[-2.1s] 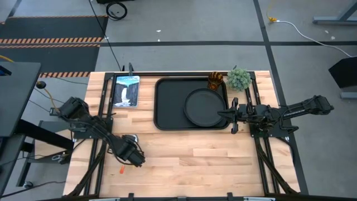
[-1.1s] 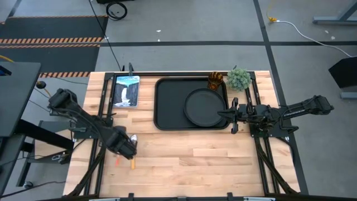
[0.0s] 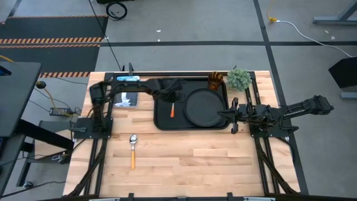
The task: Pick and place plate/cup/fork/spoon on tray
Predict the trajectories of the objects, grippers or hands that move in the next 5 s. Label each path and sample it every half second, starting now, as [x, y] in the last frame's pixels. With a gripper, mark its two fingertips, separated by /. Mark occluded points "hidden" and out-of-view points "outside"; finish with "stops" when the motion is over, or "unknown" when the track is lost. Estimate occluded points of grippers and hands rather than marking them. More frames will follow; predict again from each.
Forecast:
spoon with yellow-orange handle: [133, 151] [133, 151] [133, 151] [133, 151] [133, 151] [133, 151] [133, 151] [133, 152] [132, 150] [161, 121] [169, 104]
left gripper: [172, 101]/[175, 101] [174, 107]/[177, 107] [162, 112]/[168, 112] [148, 135]/[156, 136] [135, 152]/[143, 154] [129, 154]/[137, 155] [129, 152]/[137, 154] [132, 152]/[135, 152] [131, 150]/[134, 151] [160, 120]/[162, 121] [168, 104]/[171, 104]

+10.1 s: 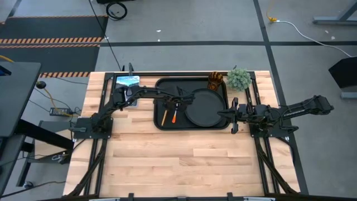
left gripper: [166, 108]/[172, 109] [167, 108]/[174, 109] [169, 106]/[175, 107] [171, 102]/[178, 104] [175, 100]/[181, 102] [174, 100]/[180, 102] [174, 100]/[180, 101] stops

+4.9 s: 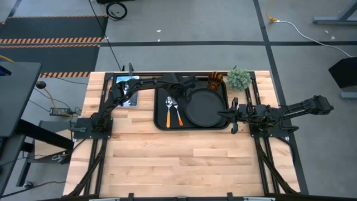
left gripper: [176, 99]/[182, 100] [178, 107]/[184, 108] [179, 114]/[185, 115] [179, 115]/[184, 116] [178, 114]/[184, 116] [177, 114]/[183, 116] [176, 114]/[181, 116] [175, 114]/[180, 116] [174, 115]/[180, 117] [174, 116]/[180, 117] [178, 120]/[182, 116]

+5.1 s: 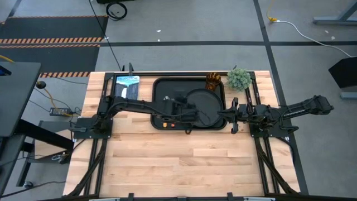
left gripper: [179, 121]/[182, 116] [184, 122]/[185, 115] [187, 128]/[185, 120] [180, 123]/[178, 115] [164, 120]/[163, 113] [147, 123]/[147, 117] [143, 120]/[143, 115] [141, 119]/[141, 114] stops

